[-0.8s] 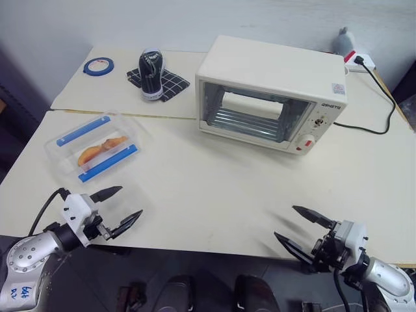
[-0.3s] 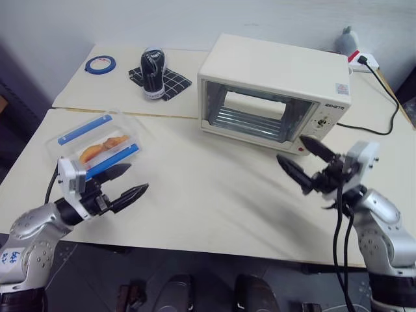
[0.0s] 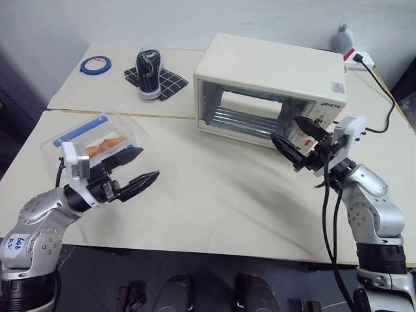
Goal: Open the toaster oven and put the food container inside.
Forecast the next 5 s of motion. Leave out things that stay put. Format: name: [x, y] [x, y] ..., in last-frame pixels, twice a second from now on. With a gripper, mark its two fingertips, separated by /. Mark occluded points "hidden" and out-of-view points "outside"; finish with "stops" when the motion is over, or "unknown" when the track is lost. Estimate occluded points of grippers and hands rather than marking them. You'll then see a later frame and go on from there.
glass toaster oven door with white handle: [252, 114] [247, 120] [240, 135] [237, 153] [232, 162] [229, 163] [227, 163] [225, 163] [225, 163] [229, 163] [229, 163]
clear food container with blue clips: [92, 147] [92, 147] [92, 147] [92, 147] [88, 148] [86, 148] [82, 149] [78, 151] [79, 151] [106, 139] [193, 146]
left gripper: [143, 149]/[159, 172] [146, 143]/[162, 166] [183, 120]/[189, 128] [199, 132]/[201, 135] [185, 146]/[191, 154] [79, 170]/[105, 185] [57, 165]/[68, 173] [53, 163]/[54, 167] [57, 158]/[58, 163] [74, 139]/[74, 142] [159, 136]/[159, 138]
right gripper: [294, 117]/[271, 134] [272, 125]/[248, 146] [264, 152]/[246, 179] [290, 189]/[271, 216] [298, 183]/[278, 210] [265, 162]/[250, 196] [252, 169]/[241, 205] [245, 174]/[235, 212] [249, 174]/[238, 211] [266, 174]/[251, 208] [292, 185]/[270, 216]

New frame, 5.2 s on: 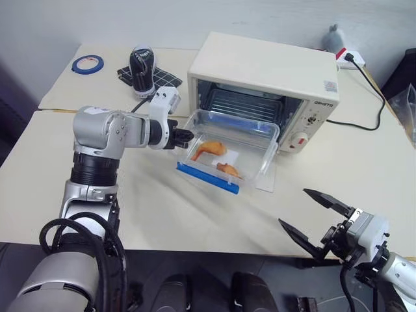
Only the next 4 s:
glass toaster oven door with white handle: [229, 163] [229, 163] [229, 163] [229, 163] [229, 163] [229, 163] [234, 146] [239, 128] [244, 111]
clear food container with blue clips: [228, 150] [227, 153] [227, 153] [227, 153] [240, 121] [246, 111] [244, 111] [243, 111] [241, 111]
left gripper: [193, 135]/[193, 137] [205, 117]/[205, 121] [157, 144]/[158, 148] [176, 175]/[176, 177] [209, 137]/[210, 140] [219, 120]/[220, 123] [194, 129]/[199, 140] [170, 138]/[178, 157] [148, 142]/[161, 166]
right gripper: [303, 189]/[278, 219] [308, 191]/[281, 219] [271, 219]/[261, 234] [238, 194]/[236, 197] [251, 142]/[249, 144] [269, 125]/[267, 127] [274, 123]/[272, 125] [279, 121]/[277, 123] [289, 108]/[286, 111]

